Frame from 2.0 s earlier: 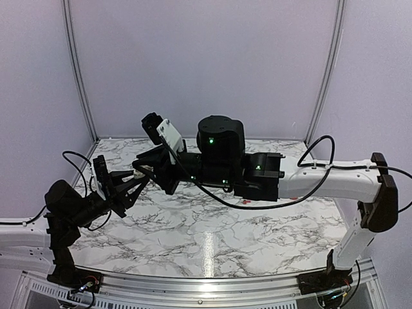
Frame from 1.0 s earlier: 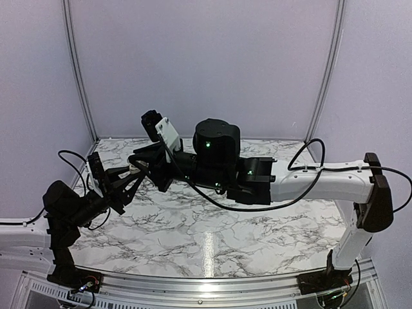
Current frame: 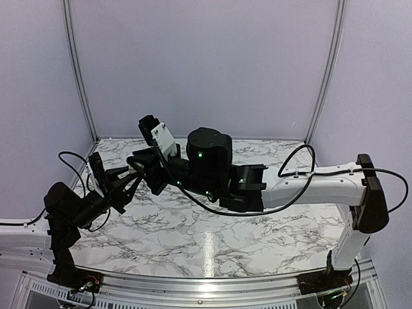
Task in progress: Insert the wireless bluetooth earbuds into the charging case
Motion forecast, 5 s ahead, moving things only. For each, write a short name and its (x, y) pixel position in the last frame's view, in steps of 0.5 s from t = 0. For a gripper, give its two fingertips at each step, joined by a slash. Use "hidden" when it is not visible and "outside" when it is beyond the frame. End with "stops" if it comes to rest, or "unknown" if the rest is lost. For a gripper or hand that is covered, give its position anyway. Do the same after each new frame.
white charging case: (136, 164) (136, 162) (137, 162) (139, 165) (141, 167) (142, 169) (143, 170) (142, 169) (143, 171) (146, 175) (150, 181)
white earbud: hidden hidden hidden (136, 167) (137, 169) (138, 171) hidden (138, 172) (139, 173) (141, 178) (144, 183)
robot's left gripper: (138, 167)/(142, 172) (137, 166)/(141, 171) (138, 166)/(142, 171) (140, 168)/(144, 174) (143, 172)/(146, 178) (144, 173)/(147, 179) (144, 174)/(148, 180) (144, 174)/(147, 180) (144, 174)/(147, 180) (149, 182)/(150, 189) (151, 186)/(151, 193)
robot's right gripper: (129, 161)/(134, 157) (128, 165)/(135, 158) (126, 168)/(137, 158) (132, 152)/(145, 140) (148, 154)/(154, 146) (147, 175)/(149, 171) (139, 178)/(140, 175) (142, 175)/(143, 174) (142, 178)/(144, 172) (155, 173)/(163, 150) (153, 192)/(158, 169)

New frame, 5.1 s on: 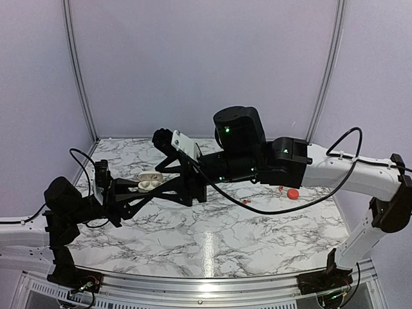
white charging case: (150, 182) (153, 183) (158, 176) (169, 168) (168, 178) (165, 183) stops
robot's left gripper: (151, 186)/(151, 194) (153, 186)/(154, 193) (156, 176)/(158, 182) (167, 171)/(170, 172) (165, 179)/(168, 178) (163, 184)/(167, 182) (159, 183)/(166, 181) (145, 180)/(164, 175) (142, 165)/(161, 163) (141, 163)/(161, 161) (139, 161)/(160, 159)
robot's right gripper: (153, 193)/(157, 170) (154, 196)/(156, 180) (170, 191)/(177, 168) (199, 169)/(217, 147) (206, 174)/(224, 156) (209, 172)/(226, 156) (212, 168)/(229, 155) (240, 162)/(259, 160) (287, 182)/(305, 189) (292, 191)/(308, 197) (288, 194)/(302, 199)

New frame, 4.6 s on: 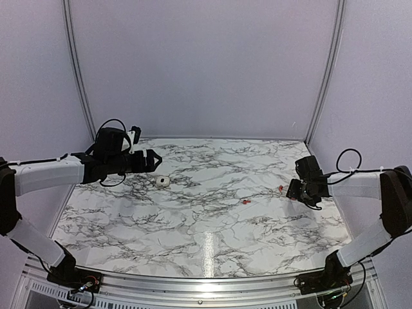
red charging case: (293, 194) hidden hidden hidden hidden hidden (228, 175) (205, 194) (202, 198) (200, 203) (194, 199)
robot's left gripper: (140, 162)/(160, 160) (139, 161)/(159, 159) (137, 161)/(158, 158) (136, 158)/(156, 155) (134, 158)/(155, 155) (136, 156)/(155, 154) (151, 171)/(163, 172) (167, 180)/(174, 184) (180, 192)/(183, 198) (190, 200)/(191, 207) (197, 205)/(198, 208)
robot's right gripper: (292, 192)/(307, 198) (288, 194)/(302, 199) (290, 193)/(301, 196) (291, 191)/(303, 194) (290, 185)/(301, 188) (260, 169)/(271, 166) (219, 183)/(227, 168) (201, 201)/(206, 181) (197, 209)/(199, 188) (196, 216)/(197, 196) (196, 219)/(196, 198)

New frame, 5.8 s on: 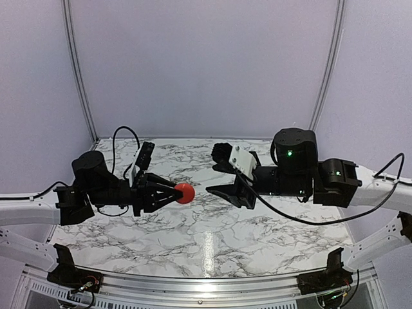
red charging case: (184, 193) (168, 178) (165, 178) (165, 179) (165, 181) (169, 184) (170, 198) stops
robot's left gripper: (181, 190)/(181, 194) (165, 175)/(165, 181) (162, 174)/(162, 180) (162, 175)/(161, 181) (162, 177)/(162, 183) (161, 185)/(162, 201) (168, 190)/(170, 205) (170, 194)/(171, 209) (174, 200)/(175, 213) (174, 204)/(175, 210) (173, 203)/(173, 209)
robot's right gripper: (207, 190)/(214, 169) (189, 192)/(192, 177) (174, 187)/(176, 175) (171, 186)/(172, 176) (169, 186)/(170, 179) (174, 188)/(174, 180) (174, 201)/(174, 195) (175, 202)/(175, 195) (174, 205)/(174, 198) (175, 205)/(175, 198) (172, 205)/(173, 190)

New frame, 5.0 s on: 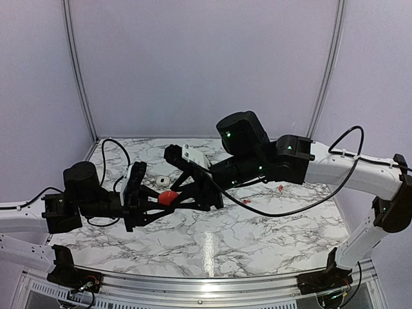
robot's right gripper: (172, 205)/(173, 190) (174, 194)/(175, 181) (182, 180)/(184, 167) (228, 166)/(236, 159) (241, 202)/(248, 195) (245, 204)/(252, 197) (244, 197)/(248, 192) (242, 194)/(247, 190) (243, 197)/(248, 193) (243, 200)/(246, 197) (244, 202)/(247, 200)

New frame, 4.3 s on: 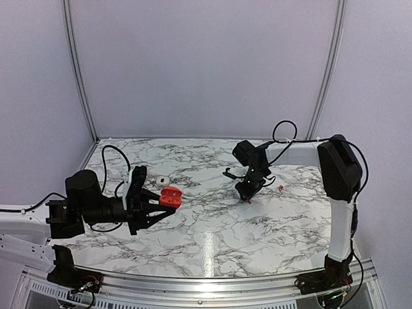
red charging case: (170, 198) (170, 197) (168, 195) (163, 192) (160, 191) (160, 191) (155, 194) (148, 195) (149, 186) (149, 179) (149, 178)
red earbud: (247, 200) hidden hidden hidden hidden hidden hidden (200, 172) (175, 173) (154, 175) (148, 175)
robot's left gripper: (173, 204)/(174, 210) (173, 203)/(174, 209) (172, 202)/(173, 208) (164, 197)/(165, 203) (164, 197)/(165, 203) (164, 198)/(165, 203) (158, 199)/(160, 205) (153, 199)/(154, 207) (157, 192)/(159, 199) (155, 183)/(157, 190) (156, 183)/(157, 190)
robot's right gripper: (243, 199)/(247, 196) (244, 202)/(248, 199) (240, 205)/(242, 203) (210, 242)/(211, 239) (213, 251)/(215, 245) (214, 250)/(216, 245) (205, 236)/(207, 234) (199, 178)/(201, 174) (167, 180)/(169, 174) (152, 178)/(154, 173) (146, 179)/(148, 174)

